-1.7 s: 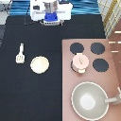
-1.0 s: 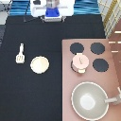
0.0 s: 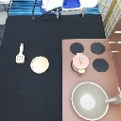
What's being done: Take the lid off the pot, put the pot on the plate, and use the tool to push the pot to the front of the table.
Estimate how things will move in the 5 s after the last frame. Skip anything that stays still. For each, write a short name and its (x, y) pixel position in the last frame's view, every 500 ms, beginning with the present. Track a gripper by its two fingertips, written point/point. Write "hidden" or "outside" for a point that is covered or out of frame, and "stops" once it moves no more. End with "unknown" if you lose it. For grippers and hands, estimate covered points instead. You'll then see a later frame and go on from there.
pink pot lid: (81, 61) (81, 61) (81, 61) (81, 61) (81, 61) (81, 61) (81, 61) (81, 61) (81, 61) (81, 61) (80, 54)
gripper: (60, 18)/(79, 17) (68, 26)/(87, 24) (78, 36)/(96, 34) (82, 46)/(98, 44) (80, 54)/(94, 53) (78, 57)/(92, 56) (76, 59)/(89, 58) (75, 60)/(89, 59) (78, 60)/(85, 60) (81, 59)/(83, 59) (79, 52)/(80, 52)

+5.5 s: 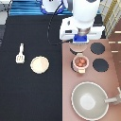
pink pot lid: (78, 45) (77, 40) (76, 43) (77, 46) (78, 47) (78, 49) (78, 49) (78, 49) (78, 49) hidden hidden
gripper: (78, 42)/(79, 42) (76, 37)/(77, 37) (75, 41)/(76, 41) (76, 44)/(78, 43) (78, 45)/(79, 45) (75, 44)/(82, 43) (73, 41)/(86, 40) (72, 43)/(86, 42) (71, 48)/(85, 48) (67, 56)/(81, 56) (65, 60)/(78, 60)

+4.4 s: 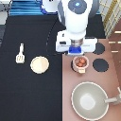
pink pot with handles: (81, 64) (81, 64) (81, 64) (81, 64) (79, 63) (78, 62) (70, 62) (61, 63) (52, 62) (43, 61) (34, 61)
gripper: (68, 55)/(82, 55) (65, 60)/(79, 60) (65, 60)/(78, 61) (65, 62)/(77, 62) (68, 62)/(74, 62) (70, 62)/(72, 62) (65, 64)/(67, 64) (54, 63)/(56, 63) (43, 60)/(45, 61) (34, 59)/(36, 59) (25, 60)/(27, 60)

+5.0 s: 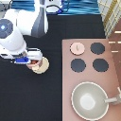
pink pot with handles: (34, 61) (35, 64) (37, 67) (37, 65) (38, 63) stops
gripper: (25, 60)/(27, 60) (27, 64)/(29, 64) (29, 67)/(31, 67) (31, 63)/(33, 63) (32, 61)/(34, 61) (31, 63)/(33, 63) (25, 56)/(36, 56) (21, 48)/(34, 48) (16, 43)/(30, 44) (13, 39)/(26, 40) (7, 38)/(20, 39)

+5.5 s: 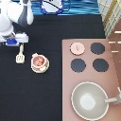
pink pot with handles: (39, 62) (39, 62) (39, 62) (39, 62) (39, 62) (39, 62) (39, 62) (39, 62) (39, 64) (40, 69) (43, 74)
cream round plate: (40, 64) (40, 64) (40, 64) (40, 64) (40, 64) (40, 64) (40, 64) (40, 64) (40, 66) (41, 71) (43, 77)
white slotted spatula: (21, 54) (21, 54) (21, 54) (21, 54) (21, 54) (23, 46) (30, 40) (36, 40) (36, 46) (36, 53) (38, 58)
gripper: (10, 44)/(22, 44) (16, 49)/(27, 49) (16, 49)/(27, 49) (19, 49)/(25, 49) (21, 49)/(23, 49) (23, 41)/(26, 41) (29, 35)/(32, 34) (35, 35)/(38, 35) (36, 41)/(38, 41) (35, 49)/(37, 48) (37, 56)/(40, 56)

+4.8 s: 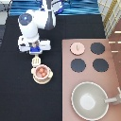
pink pot with handles: (42, 73) (44, 76) (44, 79) (44, 82) (45, 85) (45, 86) (45, 86) (44, 90) (44, 94) (43, 102) (43, 108)
cream round plate: (42, 75) (44, 79) (44, 81) (44, 84) (45, 87) (45, 88) (45, 88) (45, 91) (44, 96) (44, 103) (44, 109)
white slotted spatula: (36, 57) (40, 58) (41, 60) (42, 63) (42, 66) (43, 69) (47, 64) (47, 70) (46, 76) (45, 82) (45, 87)
gripper: (36, 53)/(39, 53) (39, 53)/(42, 53) (42, 47)/(45, 47) (42, 55)/(45, 55) (42, 61)/(44, 61) (42, 64)/(45, 63) (45, 58)/(48, 58) (47, 63)/(50, 63) (46, 70)/(48, 70) (45, 76)/(48, 76) (44, 82)/(47, 82)

